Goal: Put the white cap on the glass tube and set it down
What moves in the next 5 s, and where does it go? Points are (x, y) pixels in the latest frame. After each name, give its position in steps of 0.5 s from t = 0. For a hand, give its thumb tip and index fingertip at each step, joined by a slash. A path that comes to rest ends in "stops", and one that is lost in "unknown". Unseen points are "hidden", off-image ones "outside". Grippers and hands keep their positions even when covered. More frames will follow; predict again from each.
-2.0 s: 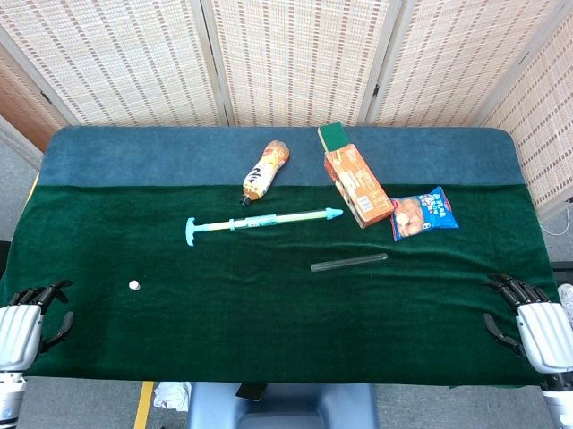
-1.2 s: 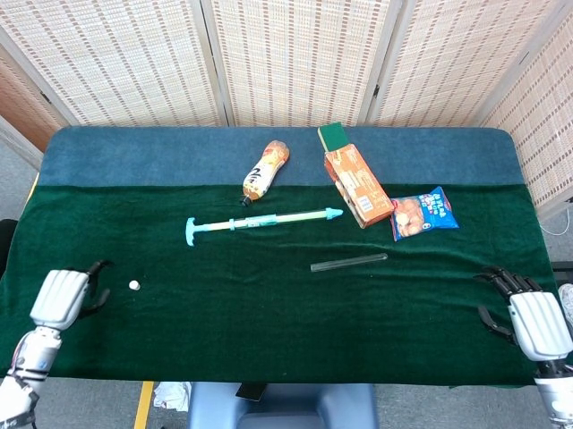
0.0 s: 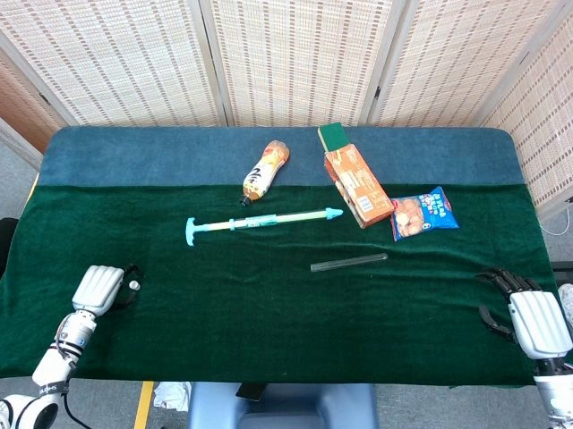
white cap: (134, 285) (134, 285) (134, 285) (134, 285) (135, 282) (139, 282) (138, 289) (135, 291) (133, 292) (139, 279) (165, 268)
clear glass tube: (349, 262) (349, 262) (349, 262) (349, 262) (349, 262) (349, 262) (349, 262) (349, 262) (349, 262) (335, 267) (302, 275)
left robot hand: (135, 291)/(142, 275) (135, 290)/(141, 277) (135, 290)/(140, 279) (135, 290)/(138, 281) (135, 287)/(137, 276) (138, 288)/(141, 276) (137, 294)/(140, 283) (134, 297)/(137, 285) (132, 297)/(136, 285) (138, 284)/(140, 272) (162, 273)/(164, 262)
right robot hand: (482, 307)/(475, 276) (481, 305)/(475, 275) (482, 306)/(475, 275) (482, 306)/(475, 275) (477, 304)/(472, 273) (436, 287)/(428, 259) (387, 275)/(375, 251) (364, 271)/(354, 249) (354, 269)/(345, 252) (340, 274)/(333, 259) (306, 281)/(300, 267)

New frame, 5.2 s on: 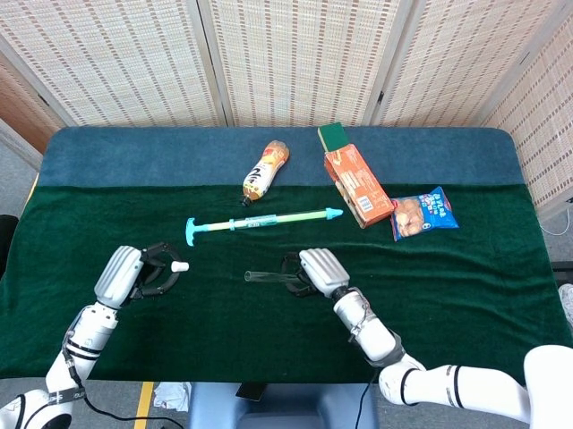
white cap: (180, 266) (197, 273) (204, 278) (207, 280) (210, 281) (211, 282) (209, 282) (218, 281) (231, 281) (251, 282) (252, 284)
clear glass tube: (286, 278) (258, 282) (253, 282) (251, 283) (250, 283) (249, 284) (247, 284) (256, 279) (268, 274) (287, 274) (289, 274)
left robot hand: (176, 272)/(177, 260) (193, 280)/(195, 267) (201, 283)/(202, 272) (203, 285)/(206, 274) (205, 287)/(209, 275) (207, 288)/(210, 275) (205, 288)/(217, 260) (196, 286)/(206, 259) (184, 282)/(192, 263) (181, 282)/(189, 262) (179, 282)/(188, 261)
right robot hand: (288, 284)/(283, 271) (260, 289)/(255, 274) (254, 288)/(250, 274) (251, 290)/(247, 275) (249, 290)/(245, 276) (247, 290)/(244, 277) (246, 290)/(244, 277) (260, 286)/(257, 272) (278, 280)/(273, 266) (295, 280)/(290, 265) (297, 283)/(290, 260)

